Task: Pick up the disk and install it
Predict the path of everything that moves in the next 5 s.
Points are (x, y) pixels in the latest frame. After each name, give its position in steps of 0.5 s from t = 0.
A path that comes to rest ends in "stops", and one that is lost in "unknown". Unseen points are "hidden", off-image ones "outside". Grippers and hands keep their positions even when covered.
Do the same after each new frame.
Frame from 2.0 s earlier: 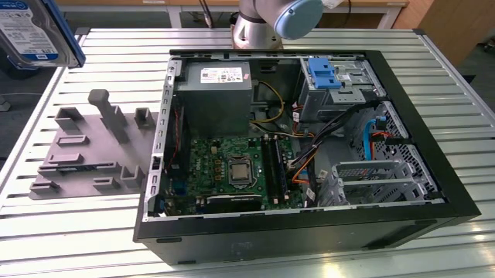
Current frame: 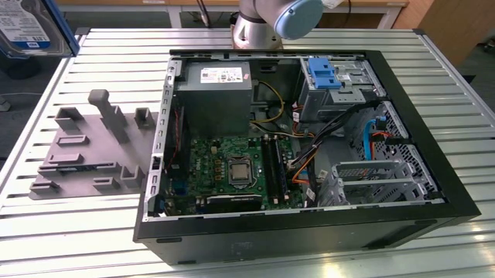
hard disk in blue caddy: (26, 20) (24, 18) (23, 15) (21, 14) (21, 13) (22, 13) (23, 13) (23, 12) (27, 12) (30, 12) (33, 12)

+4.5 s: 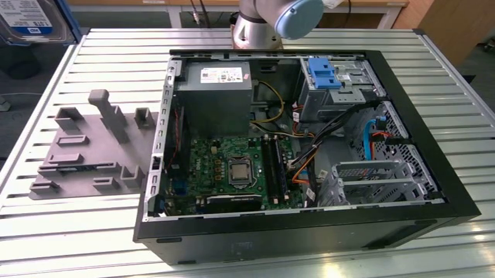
hard disk in blue caddy: (30, 12) (33, 12) (36, 12) (40, 12) (43, 12) (46, 12) (51, 12) (55, 12) (59, 12) (63, 12) (68, 12)

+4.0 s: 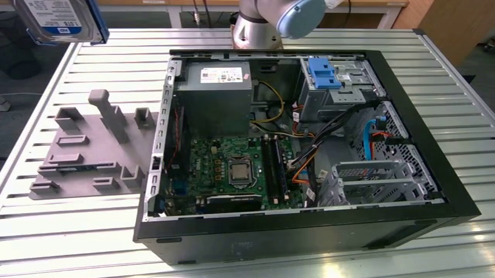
hard disk in blue caddy: (59, 12) (63, 12) (68, 12) (72, 12) (77, 12) (82, 12) (87, 12) (92, 12) (97, 12) (102, 12) (106, 12)

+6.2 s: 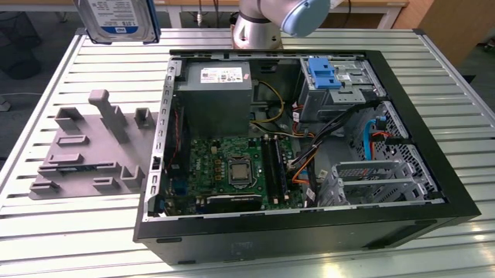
hard disk in blue caddy: (117, 12) (121, 12) (125, 12) (128, 12) (132, 12) (137, 12) (141, 12) (145, 12) (150, 12) (155, 12) (160, 12)

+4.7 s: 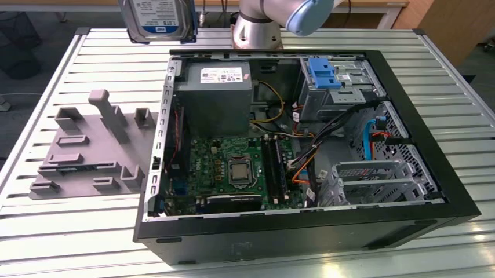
hard disk in blue caddy: (157, 12) (161, 12) (164, 12) (164, 13) (163, 14) (163, 15) (163, 15) (165, 15) (166, 15) (174, 15) (179, 15)

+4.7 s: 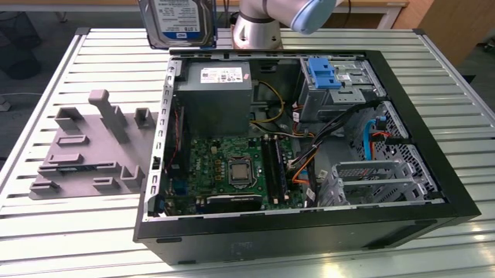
hard disk in blue caddy: (177, 15) (181, 15) (183, 15) (183, 16) (182, 17) (182, 18) (190, 19) (199, 19) (209, 19) (211, 20) (211, 22)

